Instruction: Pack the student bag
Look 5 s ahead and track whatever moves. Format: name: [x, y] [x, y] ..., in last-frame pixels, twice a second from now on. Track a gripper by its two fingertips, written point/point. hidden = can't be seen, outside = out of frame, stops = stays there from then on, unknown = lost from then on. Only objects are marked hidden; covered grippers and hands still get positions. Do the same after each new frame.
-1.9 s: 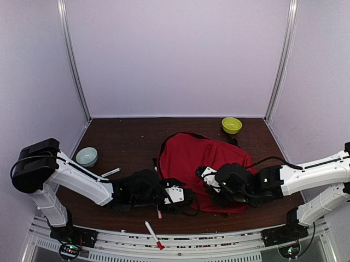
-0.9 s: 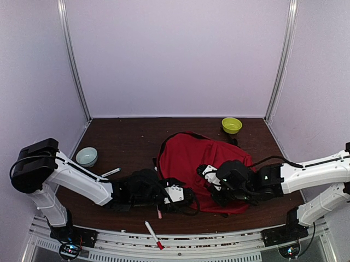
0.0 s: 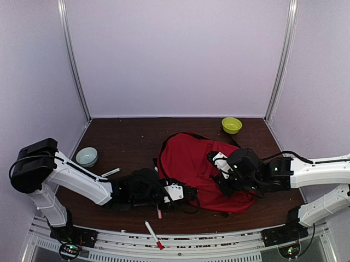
robot's left gripper: [184, 184]/[186, 199] [190, 178]/[193, 196] [196, 176]/[202, 189] [199, 178]/[200, 180] [199, 177]/[200, 179] [196, 179]/[197, 181] [196, 181]/[196, 183] [194, 185]/[195, 187] stops
robot's right gripper: [215, 178]/[215, 178] [210, 183]/[210, 183] [210, 181]/[210, 180] [212, 176]/[213, 176] [214, 173]/[214, 173] [212, 171]/[212, 171] [211, 172]/[211, 172] [211, 175]/[214, 173] [207, 180]/[212, 176] [205, 183]/[208, 180] [203, 186]/[205, 184]

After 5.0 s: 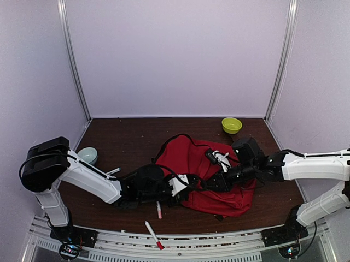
robot's left gripper: [193, 187]/[194, 189] [193, 187]/[194, 189] [195, 185]/[195, 187] [192, 188]/[193, 190] [193, 191]/[194, 193] [193, 193]/[193, 195] [188, 187]/[193, 200] [160, 165]/[176, 185] [138, 197]/[156, 205] [151, 207]/[165, 212] [154, 209]/[161, 212]
robot's right gripper: [203, 186]/[205, 184] [207, 184]/[207, 184] [216, 171]/[216, 171] [220, 156]/[220, 156] [219, 151]/[219, 151] [225, 156]/[225, 156] [233, 154]/[239, 153] [238, 155]/[244, 156] [234, 156]/[240, 157] [235, 161]/[241, 162] [237, 164]/[244, 165]

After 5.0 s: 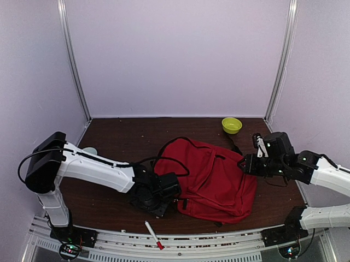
white marker with pink cap: [157, 208] hidden hidden hidden hidden [137, 174] [146, 167] [148, 166] [148, 166] hidden hidden
robot's left gripper: [154, 209]/[160, 211] [145, 206]/[146, 207] [137, 204]/[147, 208] [143, 206]/[144, 206] [129, 200]/[131, 201] [130, 182]/[131, 183] [142, 174]/[144, 175] [142, 174]/[144, 175] [143, 173]/[144, 174] [142, 172]/[145, 173] [123, 183]/[135, 189]
robot's right gripper: [238, 164]/[244, 165] [239, 162]/[246, 164] [238, 163]/[245, 165] [238, 164]/[245, 165] [242, 162]/[249, 163] [232, 164]/[239, 165] [206, 172]/[217, 172] [198, 165]/[209, 165] [220, 156]/[231, 155] [214, 170]/[224, 170] [211, 167]/[221, 166]

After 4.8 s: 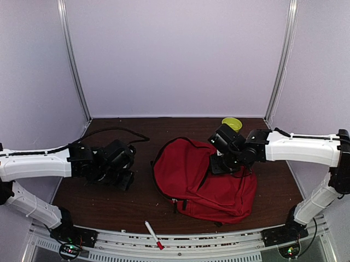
white marker with red cap: [154, 235] [154, 235] hidden [154, 235] [154, 235] [154, 235] [160, 183] [179, 176] [183, 175] stops
robot's left gripper: [122, 176]/[133, 181] [122, 196]/[136, 202] [104, 178]/[124, 182] [91, 174]/[111, 175] [89, 172]/[109, 173] [90, 172]/[109, 172] [103, 166]/[117, 169] [142, 158]/[147, 165] [169, 167]/[168, 175] [176, 167]/[176, 171] [176, 169]/[175, 172]
robot's right gripper: [210, 168]/[219, 167] [206, 168]/[216, 165] [153, 222]/[162, 214] [148, 241]/[157, 233] [152, 243]/[160, 237] [154, 240]/[155, 239] [161, 202]/[163, 201] [189, 186]/[190, 185] [189, 187]/[190, 185] [190, 187]/[191, 184] [191, 182]/[192, 180]

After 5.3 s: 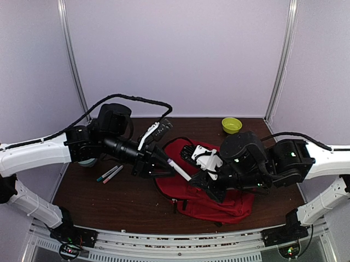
white marker with red cap: [182, 172] [181, 174] [179, 175] [172, 177] [164, 181] [164, 182] [170, 181] [187, 173] [202, 170] [214, 177] hidden
robot's left gripper: [176, 167]/[175, 174] [177, 166]/[177, 171] [175, 162]/[176, 163] [168, 168]/[169, 170] [158, 173]/[159, 175] [157, 174]/[158, 175] [160, 174]/[161, 175] [184, 163]/[185, 164] [199, 159]/[201, 160] [212, 175]/[214, 176] [212, 181]/[220, 184]
robot's right gripper: [190, 181]/[191, 179] [189, 184]/[190, 182] [200, 170]/[209, 161] [215, 173]/[232, 170] [202, 167]/[219, 167] [211, 171]/[220, 170] [215, 172]/[215, 172] [220, 164]/[220, 164] [220, 165]/[220, 165] [220, 163]/[220, 163] [219, 161]/[220, 161]

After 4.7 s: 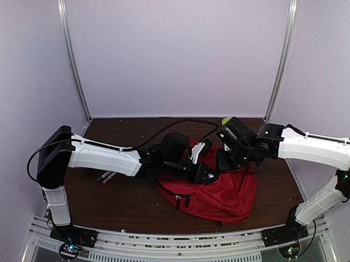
red backpack: [206, 180] [206, 180] [205, 180] [205, 180] [208, 179] [212, 177] [217, 177] [220, 178] stops
white marker with red cap: [218, 181] hidden [218, 184] [218, 184] hidden hidden hidden hidden hidden [242, 181] [242, 182]
robot's left gripper: [215, 177]/[216, 178] [207, 177]/[218, 182] [167, 154]/[183, 164] [109, 167]/[125, 171] [129, 166]/[141, 170] [146, 167]/[158, 169] [148, 170]/[162, 173] [156, 157]/[167, 160] [157, 162]/[163, 166] [159, 166]/[161, 167] [152, 166]/[153, 167]
robot's right gripper: [220, 162]/[220, 162] [219, 161]/[220, 161] [216, 163]/[217, 163] [216, 166]/[216, 166] [235, 156]/[235, 156] [241, 157]/[241, 157] [249, 157]/[250, 157] [254, 157]/[254, 157] [253, 159]/[253, 159] [250, 161]/[250, 161] [246, 162]/[246, 162]

